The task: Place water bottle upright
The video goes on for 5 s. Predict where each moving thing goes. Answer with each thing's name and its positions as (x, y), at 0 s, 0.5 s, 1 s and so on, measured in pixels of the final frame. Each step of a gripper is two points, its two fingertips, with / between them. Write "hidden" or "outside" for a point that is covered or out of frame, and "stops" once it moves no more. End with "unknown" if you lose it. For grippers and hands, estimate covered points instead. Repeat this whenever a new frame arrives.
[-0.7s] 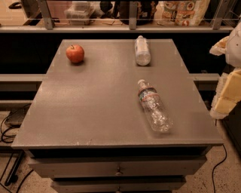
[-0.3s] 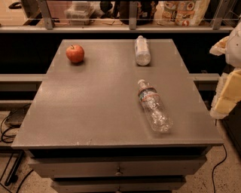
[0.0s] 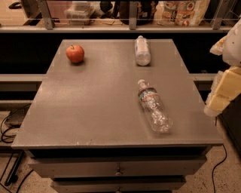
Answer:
robot gripper with yellow fingers: (209, 113)/(212, 51) (177, 106)/(201, 53) (165, 101)/(198, 53) (157, 96)/(194, 51) (144, 90)/(182, 48) (134, 88)/(171, 49) (128, 93)/(164, 57) (124, 99)/(159, 66) (122, 103)/(156, 72) (127, 105)/(152, 83) (136, 99)/(151, 86)

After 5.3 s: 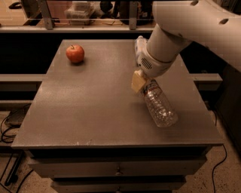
clear water bottle with red-striped label: (156, 98) (154, 84) (152, 70) (141, 58) (134, 58) (127, 61) (116, 58) (115, 58) (113, 60) (112, 64) (111, 67)
robot gripper with yellow fingers: (139, 93)/(153, 81) (135, 74)/(148, 61) (130, 55)/(143, 41) (119, 42)/(134, 26) (113, 42)/(127, 25) (108, 46)/(121, 28) (98, 45)/(112, 26) (96, 46)/(111, 26) (95, 50)/(109, 29) (95, 55)/(109, 34) (95, 60)/(108, 40)

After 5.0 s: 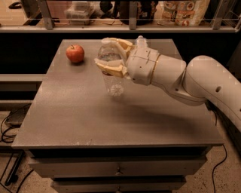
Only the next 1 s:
clear water bottle with red-striped label: (111, 67) (112, 72) (113, 73)
robot gripper with yellow fingers: (95, 60)/(108, 40) (96, 65)/(111, 45) (96, 67)/(112, 46)

